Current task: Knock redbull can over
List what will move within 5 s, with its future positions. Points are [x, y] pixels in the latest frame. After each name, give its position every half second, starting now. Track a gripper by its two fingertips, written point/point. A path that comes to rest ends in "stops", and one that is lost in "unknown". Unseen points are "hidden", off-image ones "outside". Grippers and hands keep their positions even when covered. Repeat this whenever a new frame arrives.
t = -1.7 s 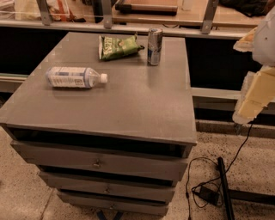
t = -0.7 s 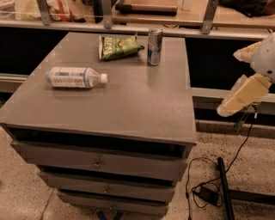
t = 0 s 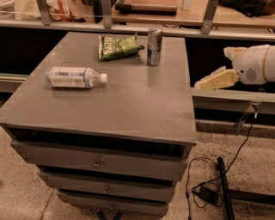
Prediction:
silver and blue Red Bull can: [155, 47] [155, 47] [155, 47] [155, 47] [155, 47] [155, 47] [154, 47] [155, 44] [159, 27] [158, 36] [158, 48]
robot gripper with yellow fingers: [197, 86]/[225, 51] [192, 75]/[226, 42] [182, 68]/[218, 40] [169, 64]/[204, 42] [154, 63]/[186, 41] [142, 61]/[170, 41] [144, 56]/[160, 43] [148, 50]/[154, 42] [152, 36]/[156, 27] [155, 48]/[154, 33] [160, 60]/[154, 43]

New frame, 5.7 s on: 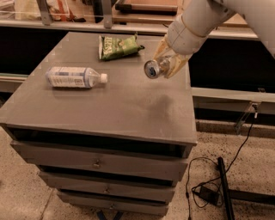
silver and blue Red Bull can: [159, 67] [154, 71] [150, 75] [148, 75] [147, 75] [146, 76] [140, 71] [133, 67] [128, 63] [125, 61] [126, 63]
robot gripper with yellow fingers: [167, 77]/[153, 60] [162, 80]/[148, 63] [157, 82]/[144, 67] [156, 82]/[142, 67] [155, 82]/[141, 67] [155, 84]/[139, 65] [160, 87]/[132, 51] [165, 89]/[133, 49] [166, 82]/[134, 37] [161, 68]/[135, 17] [162, 62]/[140, 9]

